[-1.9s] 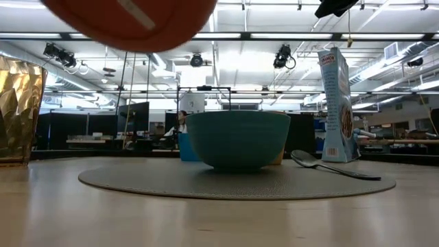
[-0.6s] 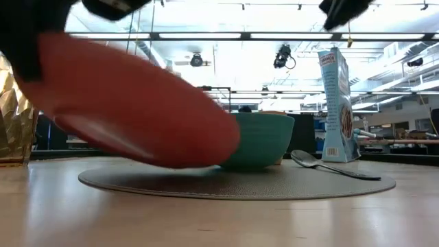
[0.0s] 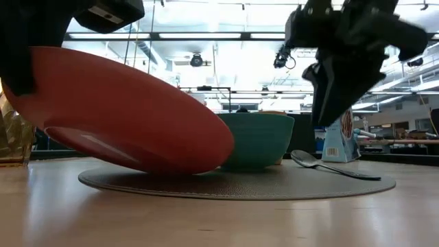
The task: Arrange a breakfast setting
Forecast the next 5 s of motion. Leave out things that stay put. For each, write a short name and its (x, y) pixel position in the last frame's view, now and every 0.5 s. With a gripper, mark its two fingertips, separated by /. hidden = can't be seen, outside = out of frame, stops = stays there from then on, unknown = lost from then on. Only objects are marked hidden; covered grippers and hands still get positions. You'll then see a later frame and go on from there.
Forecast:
red-orange plate: (118, 110) (100, 149) (99, 163) stops
robot's left gripper: (34, 96)/(21, 95) (54, 98)/(14, 95) (80, 106)/(52, 105) (132, 6)/outside outside (162, 26)/(157, 23) (166, 44)/(161, 42) (167, 46)/(163, 44) (168, 45)/(164, 43) (173, 48)/(170, 48) (190, 18)/(188, 20)
robot's right gripper: (323, 125)/(316, 126) (299, 133)/(296, 133) (297, 126)/(293, 127) (285, 56)/(282, 57) (236, 53)/(240, 53) (234, 109)/(242, 109) (237, 132)/(247, 131) (240, 144)/(251, 143) (243, 149)/(252, 147) (236, 120)/(241, 116) (209, 39)/(222, 52)

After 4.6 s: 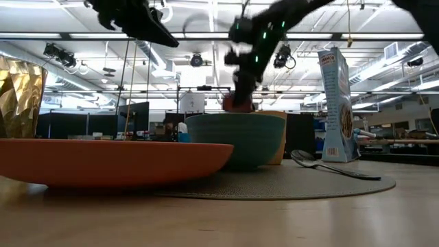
red and yellow apple: (237, 105) hidden hidden hidden hidden hidden hidden hidden hidden hidden (188, 30)
robot's left gripper: (178, 44)/(175, 44) (191, 9)/(190, 9) outside outside outside outside outside outside outside outside (176, 43)/(176, 43)
robot's right gripper: (233, 105)/(238, 102) (199, 18)/(212, 34) outside outside outside outside outside outside outside outside outside

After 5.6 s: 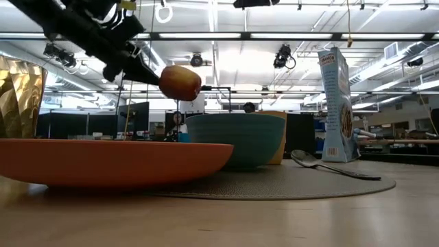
red and yellow apple: (180, 83) (175, 100) (172, 120) (173, 136) stops
robot's left gripper: (161, 82)/(161, 82) (156, 85)/(155, 85) (162, 110)/(161, 110) (165, 119)/(164, 120) (168, 117)/(161, 121) (135, 87)/(127, 89) (84, 35)/(81, 28) outside outside stops
robot's right gripper: outside/(235, 6) (251, 28)/(252, 29) (295, 57)/(289, 56) (316, 87)/(307, 83) (315, 87)/(306, 84) (306, 81)/(299, 78) (294, 70)/(288, 74) (300, 58)/(290, 65) (308, 33)/(291, 48) outside/(310, 25) outside/(311, 21)

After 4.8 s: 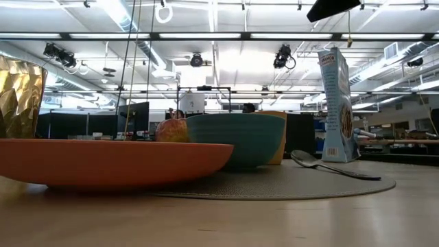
bagel half: hidden hidden hidden hidden hidden hidden (127, 97) (128, 123) hidden hidden hidden
robot's left gripper: outside outside outside outside outside outside (118, 60)/(118, 58) (122, 103)/(121, 100) (133, 99)/(132, 96) (184, 91)/(188, 90) (162, 105)/(169, 105)
robot's right gripper: outside/(311, 21) outside/(311, 21) outside/(309, 17) (367, 3)/(316, 31) outside/(325, 28) outside outside/(341, 14) outside/(354, 48) (364, 41)/(319, 60) (362, 46)/(317, 65) (385, 51)/(328, 72)

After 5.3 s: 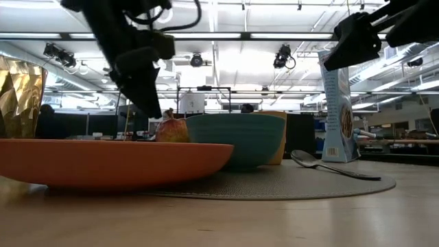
light blue cereal box: (338, 107) (338, 107) (338, 107) (338, 107) (338, 107) (338, 107) (339, 107) (340, 106) (346, 103) (346, 89) (342, 78)
robot's left gripper: (153, 117)/(159, 118) (155, 129)/(162, 132) (163, 130)/(174, 132) (164, 129)/(175, 132) (160, 116)/(169, 119) (162, 55)/(167, 40) outside (219, 2)/outside (267, 13)/outside (304, 25)/(331, 9) (320, 41)/(356, 32)
robot's right gripper: (384, 46)/(327, 69) (384, 42)/(326, 67) (383, 38)/(325, 65) (381, 40)/(324, 65) (345, 41)/(313, 54) (315, 38)/(323, 34) (309, 47)/(322, 47) (320, 58)/(331, 58) (329, 58)/(330, 58) (336, 23)/(336, 23) (340, 13)/(340, 13)

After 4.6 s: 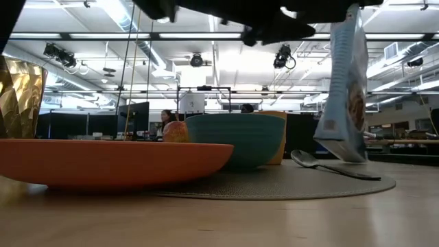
light blue cereal box: (346, 85) (341, 77) (335, 71) (329, 71) (350, 63) (347, 10) (326, 0) hidden hidden hidden hidden
robot's left gripper: (314, 29)/(343, 13) (320, 45)/(355, 36) (317, 66)/(347, 56) (315, 67)/(343, 59) (341, 43)/(342, 43) outside outside outside outside outside outside
robot's right gripper: (337, 21)/(337, 21) (339, 11)/(339, 11) (335, 1)/(335, 1) outside outside outside outside outside outside outside outside

